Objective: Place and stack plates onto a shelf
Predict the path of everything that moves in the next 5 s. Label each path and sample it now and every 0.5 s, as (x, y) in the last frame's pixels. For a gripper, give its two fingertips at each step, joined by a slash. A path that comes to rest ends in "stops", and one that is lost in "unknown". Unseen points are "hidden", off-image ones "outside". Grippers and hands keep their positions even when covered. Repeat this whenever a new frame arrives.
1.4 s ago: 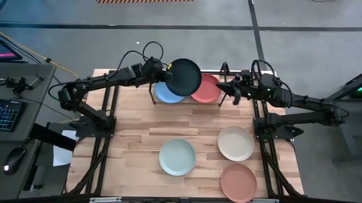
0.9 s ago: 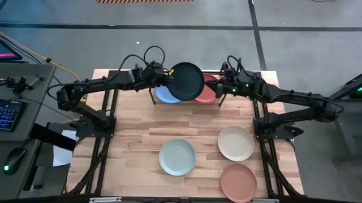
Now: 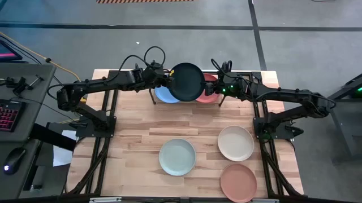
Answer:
dark teal plate: (186, 82) (191, 79) (196, 76) (191, 79) (179, 87) (171, 85) stops
robot's left gripper: (168, 78)/(168, 78) (171, 78)/(172, 78) (164, 67)/(167, 70) (149, 64)/(151, 68) (146, 64)/(148, 67) (146, 64)/(148, 68) (146, 64)/(148, 68) (146, 64)/(148, 68) (150, 76)/(151, 80) (161, 97)/(161, 101) (161, 98)/(161, 101)
robot's right gripper: (201, 83)/(205, 82) (206, 80)/(206, 80) (218, 74)/(218, 74) (207, 89)/(207, 89) (191, 96)/(191, 96) (184, 94)/(184, 94) (184, 94)/(184, 94) (183, 91)/(186, 93) (197, 99)/(201, 96) (203, 111)/(205, 109) (204, 110)/(205, 107)

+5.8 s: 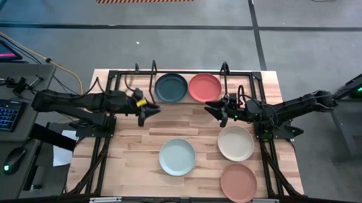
pale blue plate: (177, 157) (177, 157) (177, 157) (175, 149) (172, 137) (171, 128) (174, 127) (184, 125) (199, 123) (199, 109) (200, 94)
robot's left gripper: (160, 107)/(161, 110) (158, 135)/(161, 141) (161, 144)/(166, 149) (163, 146)/(163, 146) (157, 124)/(157, 125) (156, 119)/(156, 119) (158, 118)/(158, 118) (162, 114)/(163, 115) (156, 90)/(157, 92) (151, 85)/(152, 87) (151, 86)/(152, 88)
robot's right gripper: (205, 108)/(206, 103) (205, 108)/(205, 104) (204, 109)/(205, 105) (204, 110)/(205, 106) (200, 120)/(202, 116) (187, 121)/(192, 118) (186, 120)/(189, 119) (200, 113)/(200, 113) (210, 123)/(210, 123) (206, 108)/(206, 108) (208, 97)/(208, 97)

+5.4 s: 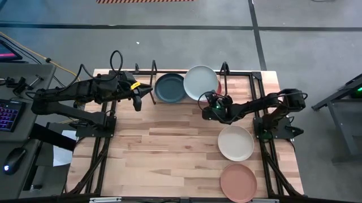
robot's left gripper: (151, 86)/(152, 88) (151, 86)/(152, 88) (151, 86)/(152, 87) (152, 88)/(153, 89) (152, 87)/(153, 89) (152, 87)/(153, 89) (152, 87)/(153, 89) (152, 88)/(153, 89) (160, 98)/(160, 100) (165, 106)/(166, 108) (165, 106)/(166, 108)
robot's right gripper: (210, 95)/(210, 95) (211, 96)/(211, 96) (211, 98)/(211, 98) (214, 95)/(214, 95) (217, 95)/(217, 95) (217, 96)/(217, 96) (214, 96)/(217, 99) (214, 94)/(218, 96) (199, 118)/(202, 114) (198, 114)/(201, 109) (222, 159)/(224, 155)

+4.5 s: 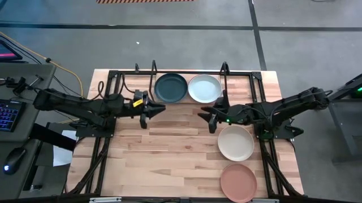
dusty pink plate: (238, 183) (238, 183) (238, 183) (238, 183) (231, 187) (203, 147) (197, 99) (204, 86) stops
robot's left gripper: (165, 106)/(166, 108) (165, 106)/(166, 108) (166, 106)/(166, 108) (166, 106)/(166, 108) (166, 106)/(166, 108) (165, 100)/(165, 102) (162, 95)/(162, 97) (163, 97)/(163, 99) stops
robot's right gripper: (198, 114)/(201, 109) (222, 159)/(224, 155) (248, 176)/(253, 172) (248, 176)/(253, 173) (247, 176)/(247, 176) (214, 146)/(214, 146) (212, 93)/(212, 93) (217, 94)/(217, 94) (216, 95)/(216, 95) (214, 92)/(218, 95) (207, 103)/(212, 102)

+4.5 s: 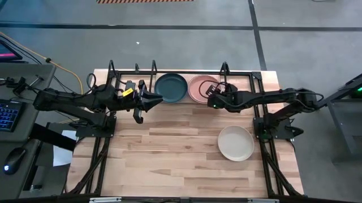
cream white plate: (236, 143) (236, 143) (236, 143) (236, 143) (236, 143) (237, 143) (229, 140) (208, 133) (186, 125) (176, 85) (172, 86)
robot's left gripper: (163, 97)/(163, 99) (163, 99)/(163, 101) (163, 101)/(163, 103) (163, 99)/(163, 101) (163, 96)/(163, 98) (163, 95)/(163, 97) (163, 95)/(163, 97) (158, 94)/(158, 96) (143, 85)/(143, 86) (145, 87)/(145, 88) (145, 87)/(145, 88)
robot's right gripper: (214, 92)/(218, 95) (207, 103)/(212, 102) (198, 120)/(199, 114) (199, 124)/(201, 119) (238, 149)/(244, 147) (251, 148)/(258, 147) (247, 148)/(250, 148) (236, 146)/(236, 146) (204, 122)/(204, 122) (194, 84)/(194, 84) (187, 85)/(187, 85)

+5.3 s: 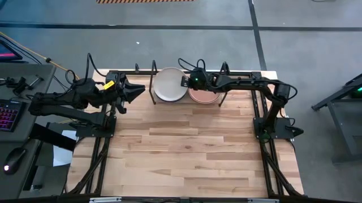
robot's left gripper: (145, 87)/(145, 88) (145, 87)/(145, 88) (145, 87)/(145, 88) (145, 87)/(145, 88) (145, 85)/(145, 87) (147, 88)/(148, 90) (144, 76)/(144, 76) (140, 88)/(140, 88) (142, 92)/(142, 92) (143, 88)/(143, 88) (148, 89)/(148, 89)
robot's right gripper: (187, 84)/(187, 84) (185, 83)/(186, 83) (182, 84)/(186, 85) (180, 90)/(184, 90) (190, 93)/(194, 90) (209, 103)/(212, 100) (214, 99)/(215, 99) (213, 101)/(213, 101) (213, 102)/(213, 102) stops

